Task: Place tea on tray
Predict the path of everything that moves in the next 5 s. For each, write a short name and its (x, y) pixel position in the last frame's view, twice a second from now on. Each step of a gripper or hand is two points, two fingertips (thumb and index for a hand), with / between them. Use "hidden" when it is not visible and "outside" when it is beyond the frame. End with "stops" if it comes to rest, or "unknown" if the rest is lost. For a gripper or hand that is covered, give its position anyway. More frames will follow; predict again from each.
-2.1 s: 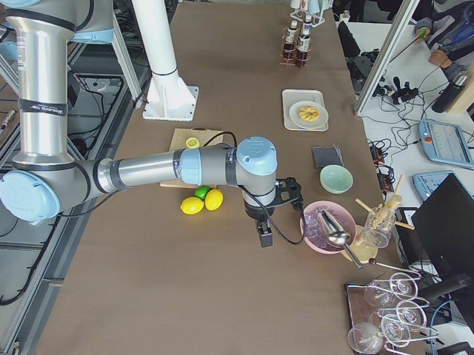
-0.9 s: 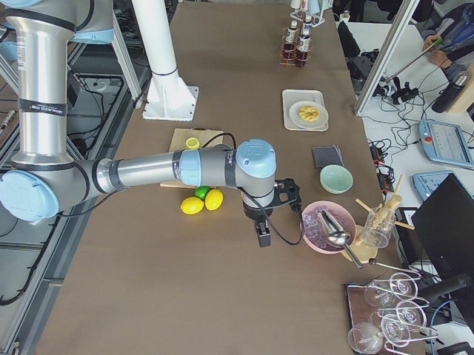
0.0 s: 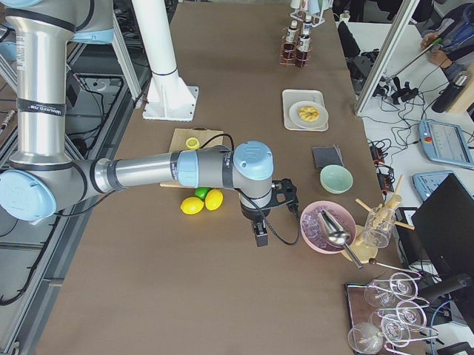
hand on the left: (435, 35)/(429, 44) (440, 26)/(440, 31) (445, 18)/(449, 20) (444, 17)/(448, 20) (443, 16)/(448, 21) (444, 15)/(449, 20) (446, 14)/(451, 19) (448, 12)/(453, 19) (445, 16)/(450, 22) (441, 21)/(445, 27) (437, 27)/(441, 32)
hand on the right: (434, 50)/(428, 58) (434, 50)/(428, 58) (434, 50)/(428, 58) (434, 50)/(428, 58) (434, 50)/(428, 58) (434, 50)/(428, 58) (434, 50)/(428, 58) (434, 50)/(428, 58) (439, 46)/(432, 53) (444, 42)/(438, 48) (450, 37)/(443, 43)
robot's left gripper: outside outside outside outside (287, 2)/(285, 7) (291, 11)/(290, 18) (291, 17)/(290, 24) (291, 20)/(290, 26) (291, 24)/(290, 28) (291, 24)/(291, 27) (294, 11)/(293, 13)

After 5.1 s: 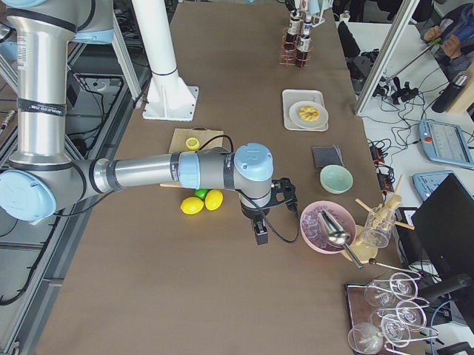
dark tea bottle with white label: (292, 33) (288, 30) (283, 27) (277, 35) (267, 65) (259, 78) (253, 84) (250, 87) (248, 89) stops
hand on the right: (451, 36)/(444, 42) (454, 33)/(448, 38) (458, 30)/(451, 33) (460, 27)/(454, 30) (461, 27)/(455, 30) (454, 30)/(448, 34) (445, 36)/(439, 41) (437, 47)/(430, 54) (434, 49)/(429, 56) stops
robot's left gripper: (294, 8)/(293, 10) outside (282, 1)/(282, 3) (281, 22)/(280, 24) (267, 52)/(265, 55) (260, 63)/(257, 65) (255, 66)/(252, 69) (251, 71)/(248, 73) (250, 72)/(247, 75) (251, 72)/(247, 77) (260, 56)/(252, 63)
robot's right gripper: (253, 214)/(260, 240) (253, 214)/(260, 240) (253, 214)/(261, 239) (254, 213)/(261, 239) (255, 213)/(263, 239) (255, 212)/(263, 238) (255, 212)/(263, 238) (255, 213)/(263, 239) (254, 214)/(262, 239) (255, 213)/(263, 238) (272, 187)/(280, 211)

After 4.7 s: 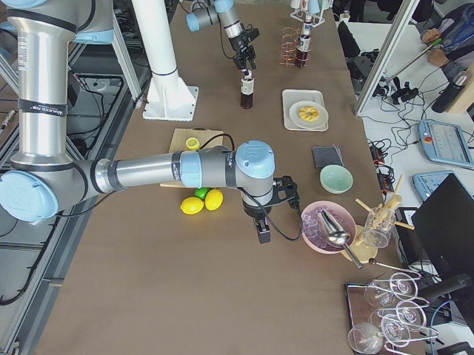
dark tea bottle with white label: (247, 90) (247, 90) (247, 90) (247, 90) (247, 90) (247, 90) (247, 90) (257, 85) (269, 80) (285, 77) (296, 77)
robot's left gripper: (253, 68)/(246, 75) (266, 46)/(259, 54) (278, 18)/(271, 25) (280, 8)/(272, 14) (279, 8)/(272, 14) (279, 8)/(271, 14) (278, 8)/(271, 14) (277, 9)/(270, 14) (277, 8)/(270, 14) (272, 4)/(265, 10) (264, 1)/(259, 6)
robot's right gripper: (259, 209)/(267, 235) (277, 168)/(284, 191) (271, 109)/(274, 127) (252, 73)/(253, 88) (248, 62)/(248, 75) (247, 66)/(246, 78) (246, 72)/(246, 79) (249, 70)/(249, 75) (266, 62)/(266, 67) (293, 59)/(293, 64) (302, 62)/(302, 67)

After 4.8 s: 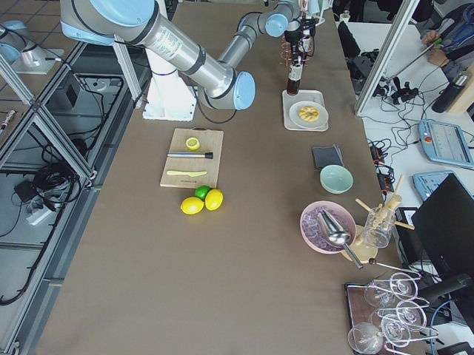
reacher stick with green handle: (413, 61) (413, 61) (413, 61) (413, 61) (413, 61) (413, 61) (411, 58) (410, 52) (410, 48) stops
hand on the left: (435, 31)/(439, 35) (435, 31)/(439, 35) (435, 31)/(439, 35) (435, 31)/(439, 35) (435, 31)/(439, 35) (437, 33)/(436, 41) (438, 34)/(432, 43) (437, 31)/(432, 39) (440, 26)/(435, 34) (442, 23)/(437, 30) (440, 25)/(434, 33)
robot's left gripper: (266, 2)/(261, 6) (262, 1)/(256, 5) outside/(255, 3) outside/(255, 3) outside/(255, 3) outside/(256, 1) outside stops
robot's right gripper: (300, 62)/(300, 66) (303, 62)/(303, 66) (303, 64)/(303, 68) (303, 64)/(303, 69) (302, 59)/(301, 70) (301, 78)/(304, 92) (300, 129)/(308, 147) (280, 183)/(292, 205) (271, 206)/(285, 231) (269, 208)/(282, 234) (261, 214)/(273, 240)

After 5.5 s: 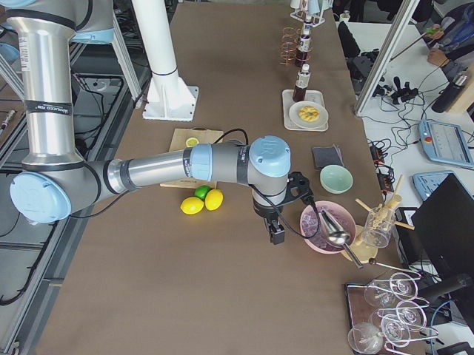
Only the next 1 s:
hand on the left: (438, 27)/(433, 34) (435, 31)/(430, 38) (432, 35)/(428, 43)

